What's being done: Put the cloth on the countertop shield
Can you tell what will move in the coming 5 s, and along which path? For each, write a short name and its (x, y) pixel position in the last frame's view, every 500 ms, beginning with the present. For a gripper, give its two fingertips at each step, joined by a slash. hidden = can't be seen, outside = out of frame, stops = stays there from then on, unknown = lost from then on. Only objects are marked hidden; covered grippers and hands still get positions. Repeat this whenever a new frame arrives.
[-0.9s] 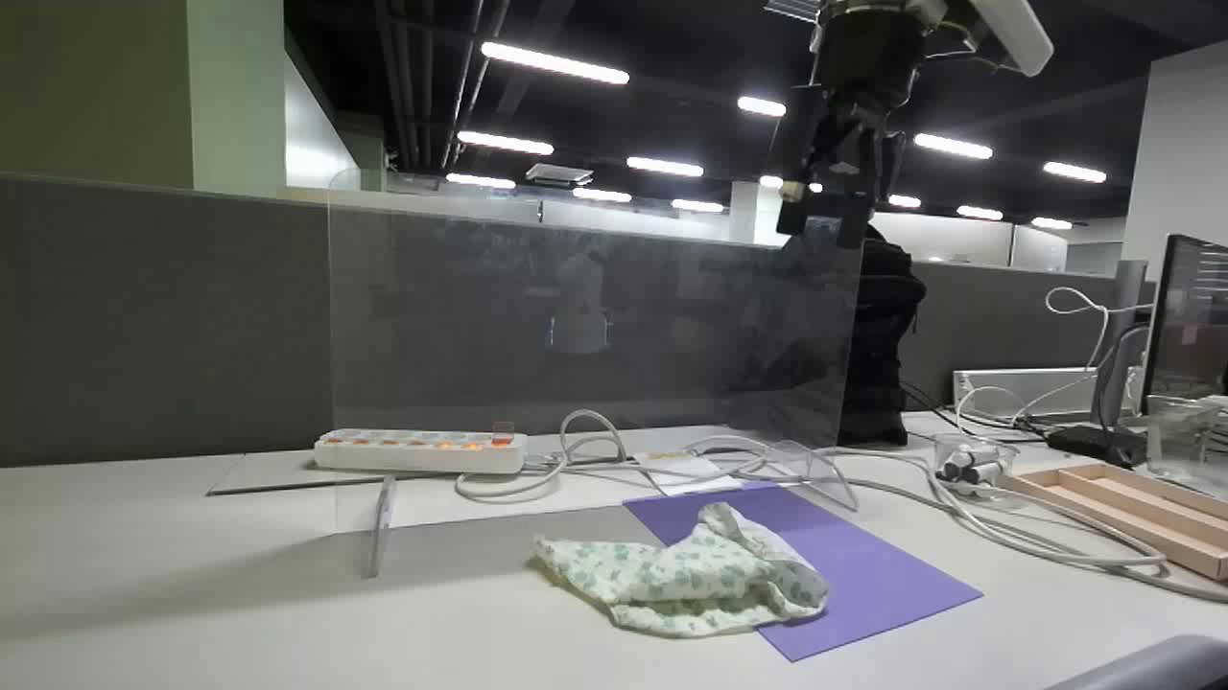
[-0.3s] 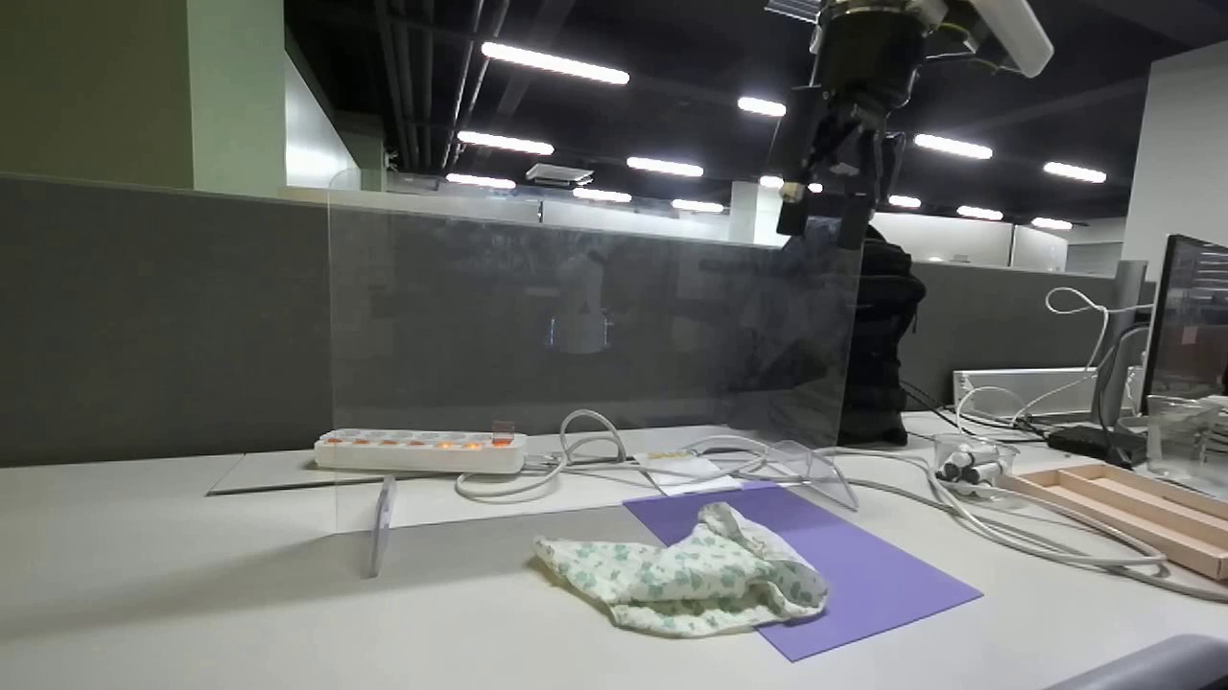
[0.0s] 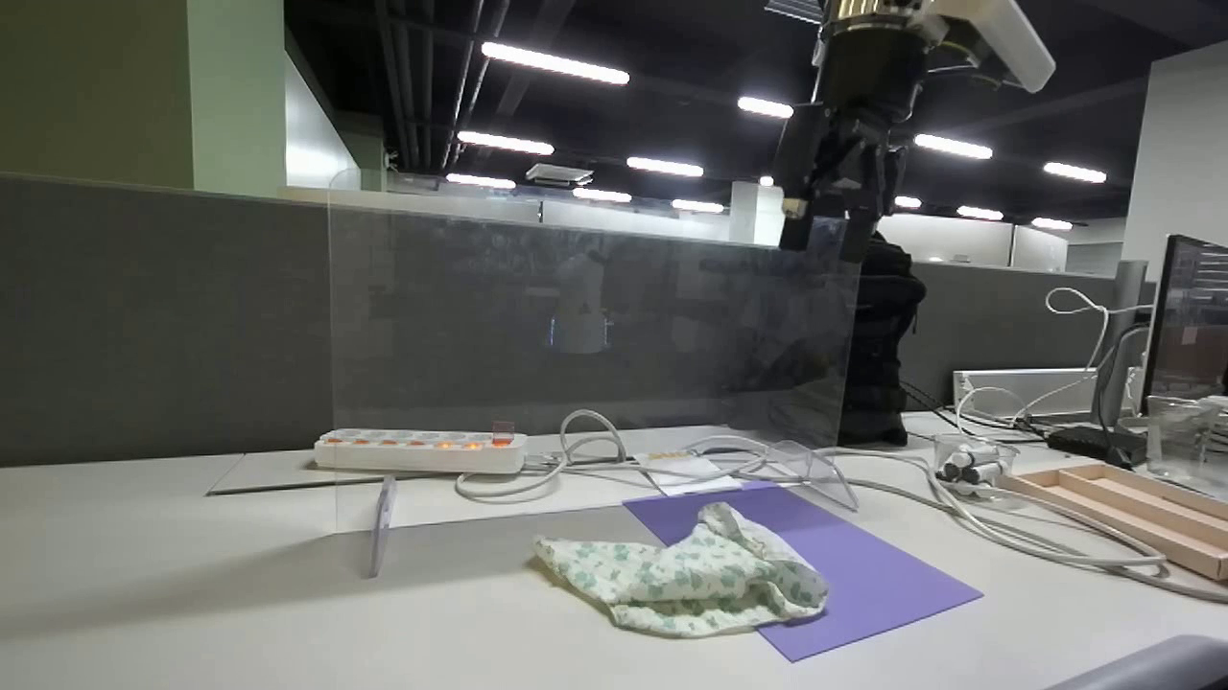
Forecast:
white cloth with green pattern: (695, 577) (695, 577) (695, 577) (695, 577) (695, 577) (695, 577) (695, 579) (711, 564) (733, 452) (722, 451) (657, 417)
gripper: (847, 260)/(796, 250) (876, 387)/(820, 392) (891, 454)/(830, 459) (873, 461)/(814, 469) (794, 497)/(737, 510) (785, 556)/(739, 573) (766, 564)/(748, 570) (766, 530)/(764, 531) (749, 383)/(748, 383) (732, 389)/(730, 389) (656, 340)/(654, 341)

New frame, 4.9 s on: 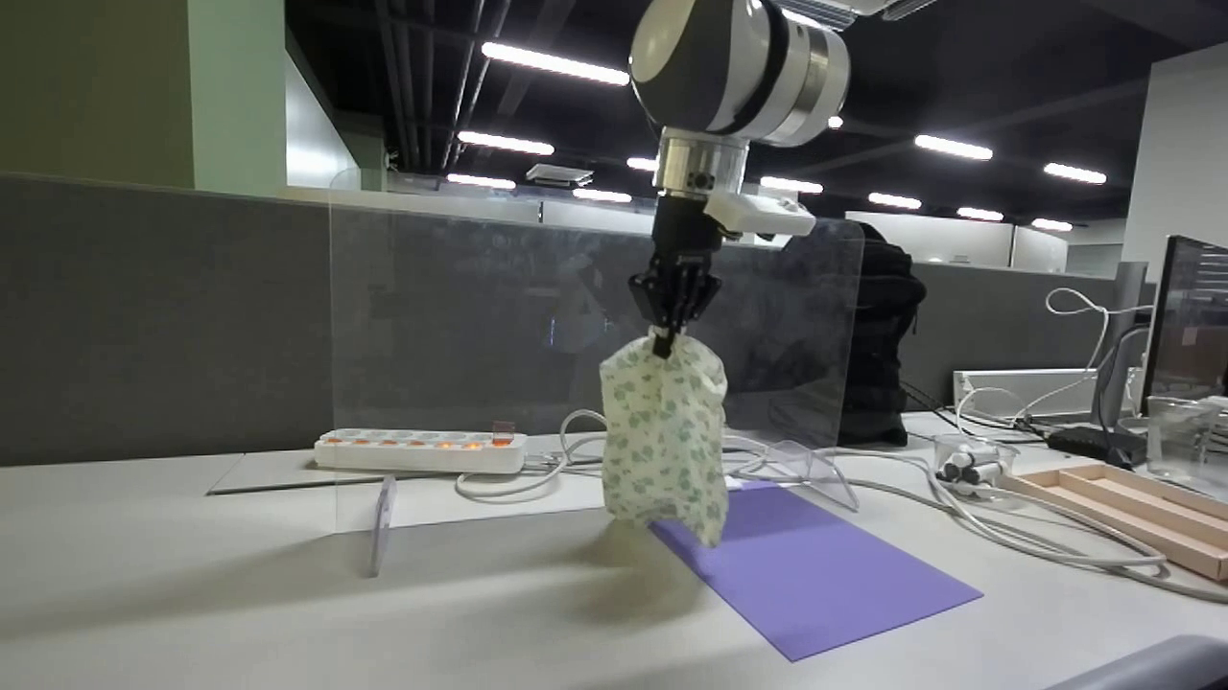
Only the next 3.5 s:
white cloth with green pattern: (664, 435) (616, 301) (569, 167) (573, 176) (585, 207) (604, 185) (628, 247) (643, 257)
gripper: (665, 355)/(663, 355) (604, 195)/(602, 196) (564, 65)/(562, 65) (568, 54)/(566, 55) (610, 119)/(607, 119) (607, 94)/(605, 94) (647, 179)/(644, 179) (656, 205)/(654, 205)

